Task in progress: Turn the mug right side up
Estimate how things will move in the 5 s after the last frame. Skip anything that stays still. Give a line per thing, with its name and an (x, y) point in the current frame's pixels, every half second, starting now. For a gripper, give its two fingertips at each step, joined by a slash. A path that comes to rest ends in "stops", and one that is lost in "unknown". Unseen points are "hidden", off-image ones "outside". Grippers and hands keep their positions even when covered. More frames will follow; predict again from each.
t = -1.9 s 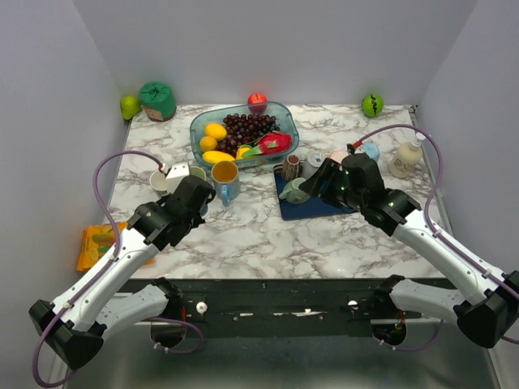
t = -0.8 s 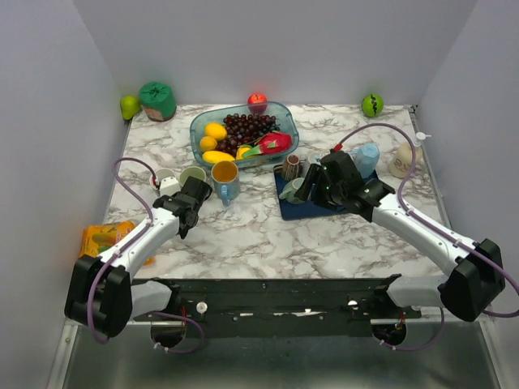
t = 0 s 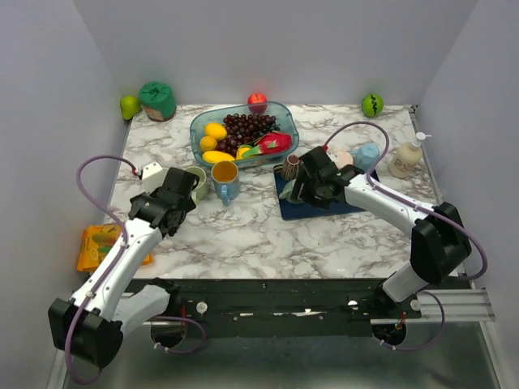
mint green mug: (295, 191) (295, 191) (296, 191) (297, 192) (300, 193) (307, 195) (309, 196) (310, 196) (296, 178) (278, 144) (268, 123)
robot's left gripper: (154, 219)/(180, 204) (155, 204)/(182, 189) (159, 201)/(186, 187) (160, 199)/(188, 186) (160, 199)/(188, 186) (160, 198)/(188, 185) (161, 199)/(189, 186) (162, 199)/(190, 187) (186, 189)/(212, 181) (231, 180)/(247, 178) (259, 160)/(269, 163)
robot's right gripper: (293, 198)/(312, 205) (283, 183)/(300, 195) (288, 194)/(303, 207) (292, 199)/(307, 211) (285, 189)/(298, 202) (297, 199)/(308, 209) (304, 197)/(311, 201) (309, 201)/(309, 201) (300, 187)/(300, 187) (282, 158)/(282, 158) (271, 142)/(271, 142)

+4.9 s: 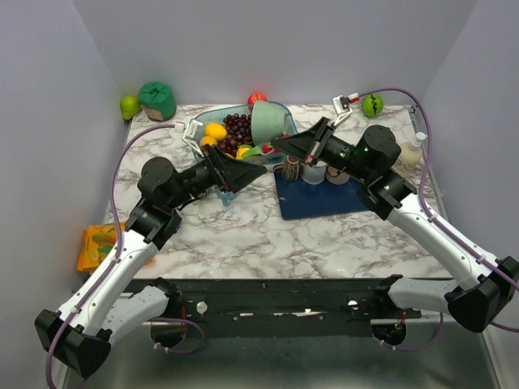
mint green mug: (269, 123) (265, 122) (267, 123) (264, 125) (230, 165) hidden hidden hidden hidden (197, 225) (197, 225)
robot's left gripper: (255, 164)/(265, 167) (262, 147)/(267, 148) (264, 145)/(266, 145) (260, 148)/(260, 148) (228, 185)/(228, 185) (217, 226)/(217, 226) (201, 239)/(201, 239) (200, 240)/(200, 240) (189, 239)/(208, 231) (183, 217)/(210, 208) (193, 202)/(222, 196)
robot's right gripper: (272, 143)/(272, 143) (269, 143)/(269, 143) (268, 144)/(268, 144) (266, 154)/(269, 154) (284, 164)/(299, 167) (282, 176)/(301, 181) (281, 183)/(300, 188) (281, 182)/(300, 187) (282, 188)/(304, 193) (278, 177)/(301, 182) (281, 161)/(300, 174)

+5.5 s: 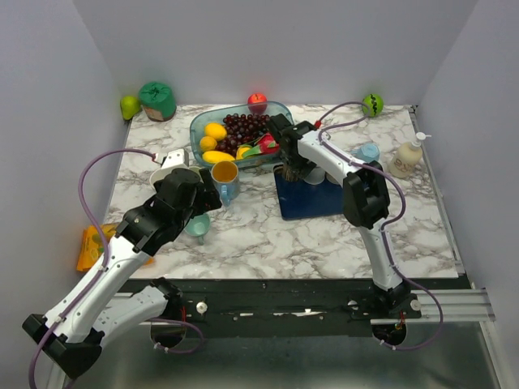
brown patterned mug: (290, 169) (295, 175) (301, 180) (307, 186) (306, 187) (297, 174) (285, 145) (277, 123) (277, 121) (278, 119) (274, 128)
robot's left gripper: (189, 200)/(217, 193) (187, 198)/(216, 191) (188, 199)/(216, 192) (188, 199)/(215, 192) (187, 199)/(215, 192) (198, 195)/(225, 190) (236, 177)/(254, 179) (255, 149)/(262, 153) (266, 140)/(269, 142) (273, 138)/(274, 139) (267, 145)/(267, 145)
robot's right gripper: (286, 162)/(301, 177) (288, 182)/(308, 191) (298, 189)/(320, 194) (302, 194)/(315, 196) (306, 195)/(306, 195) (296, 182)/(296, 182) (278, 150)/(278, 150) (275, 142)/(275, 142) (274, 142)/(274, 142) (273, 139)/(273, 139) (272, 153)/(278, 153)

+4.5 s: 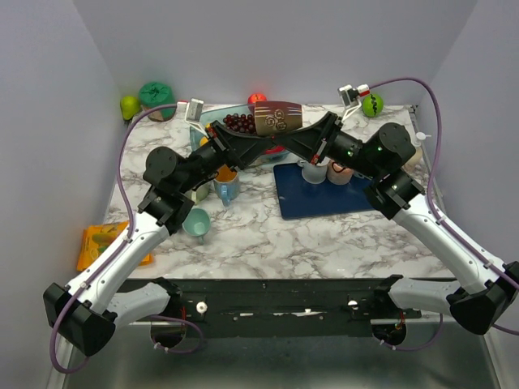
brown patterned mug: (278, 118) (277, 126) (240, 156) (232, 203) hidden hidden hidden (219, 218) stops
pale grey footed mug: (315, 167) (315, 167) (315, 167) (315, 167) (315, 167) (315, 167) hidden (315, 167) (315, 167) (318, 175) (321, 180)
robot's left gripper: (273, 138)/(274, 139) (268, 144)/(268, 144) (235, 173)/(235, 173) (227, 214)/(227, 214) (217, 233)/(217, 233) (214, 230)/(221, 230) (208, 217)/(230, 217) (204, 196)/(231, 194) (199, 195)/(227, 193) (200, 199)/(227, 197) (201, 201)/(227, 200)
robot's right gripper: (273, 139)/(273, 139) (271, 151)/(277, 151) (299, 166)/(313, 171) (299, 181)/(324, 189) (298, 187)/(323, 195) (297, 191)/(323, 198) (302, 175)/(323, 182) (313, 145)/(317, 146) (310, 150)/(310, 150) (304, 162)/(304, 162) (303, 173)/(303, 173)

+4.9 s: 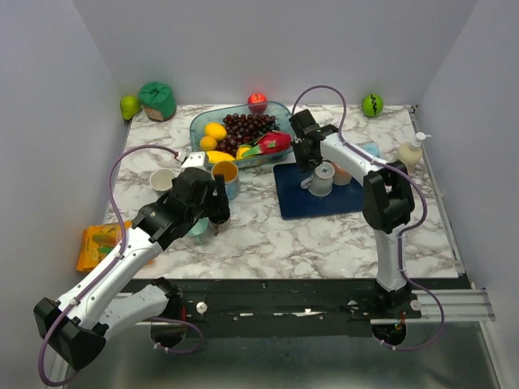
pale grey footed mug: (320, 179) (324, 184) (326, 188) (327, 188) (326, 186) (318, 177) (297, 154) (269, 129) (264, 123) (264, 118) (267, 116)
robot's left gripper: (201, 201)/(227, 199) (201, 204)/(227, 202) (202, 204)/(228, 203) (203, 203)/(229, 202) (202, 201)/(230, 199) (206, 197)/(233, 196) (225, 192)/(249, 195) (255, 164)/(269, 173) (256, 148)/(264, 154) (260, 140)/(264, 143) (261, 139)/(261, 139)
robot's right gripper: (303, 171)/(303, 171) (304, 186)/(304, 186) (318, 190)/(325, 190) (321, 193)/(332, 195) (323, 195)/(328, 196) (323, 191)/(323, 191) (304, 163)/(304, 163) (274, 147)/(274, 147) (267, 143)/(267, 143) stops

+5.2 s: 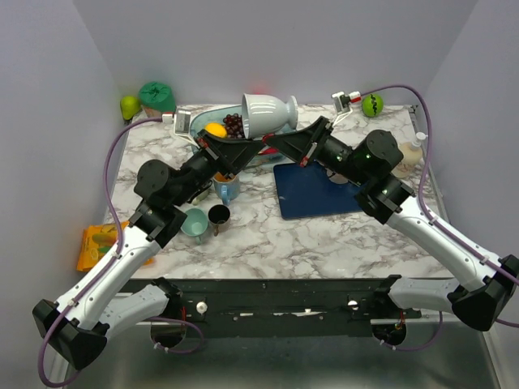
pale grey footed mug: (268, 116) (254, 137) (251, 179) hidden hidden hidden (255, 176) stops
pink mug: (341, 167) (341, 167) (341, 167) hidden hidden hidden (341, 167) (341, 167) (346, 175) (351, 181) (351, 181)
robot's left gripper: (261, 139)/(261, 139) (250, 157)/(250, 157) (248, 199)/(248, 199) (248, 204)/(248, 204) (254, 191)/(254, 191) (244, 175)/(264, 176) (245, 163)/(272, 167) (239, 164)/(267, 168) (234, 169)/(260, 172) (232, 175)/(258, 177) (231, 175)/(257, 178)
robot's right gripper: (265, 141)/(265, 141) (284, 161)/(293, 164) (306, 181)/(319, 187) (307, 189)/(320, 195) (313, 190)/(327, 198) (321, 167)/(335, 174) (327, 140)/(327, 140) (327, 152)/(327, 152) (332, 173)/(332, 173) (339, 186)/(341, 187) (338, 183)/(351, 188)

